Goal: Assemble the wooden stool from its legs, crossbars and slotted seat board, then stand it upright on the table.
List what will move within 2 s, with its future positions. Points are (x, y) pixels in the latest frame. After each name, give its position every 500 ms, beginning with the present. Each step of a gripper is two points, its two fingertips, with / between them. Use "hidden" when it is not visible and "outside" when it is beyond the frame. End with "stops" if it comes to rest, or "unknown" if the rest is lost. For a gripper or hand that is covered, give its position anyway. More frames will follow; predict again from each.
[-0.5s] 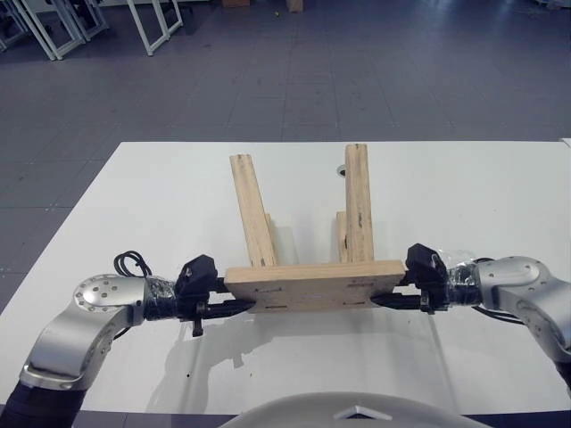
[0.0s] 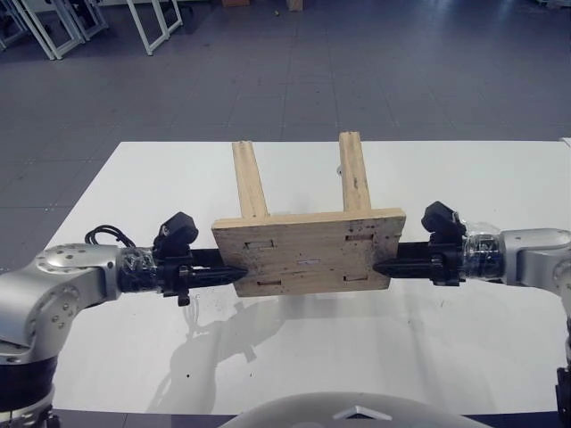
wooden stool: (308, 232) (317, 181) (317, 165) stops
left gripper: (248, 272)/(247, 256) (242, 195)/(242, 197) (250, 141)/(248, 158) (230, 117)/(231, 142) (212, 106)/(218, 135)
right gripper: (373, 267)/(373, 251) (384, 188)/(384, 191) (366, 141)/(368, 157) (388, 123)/(384, 152) (408, 116)/(399, 152)

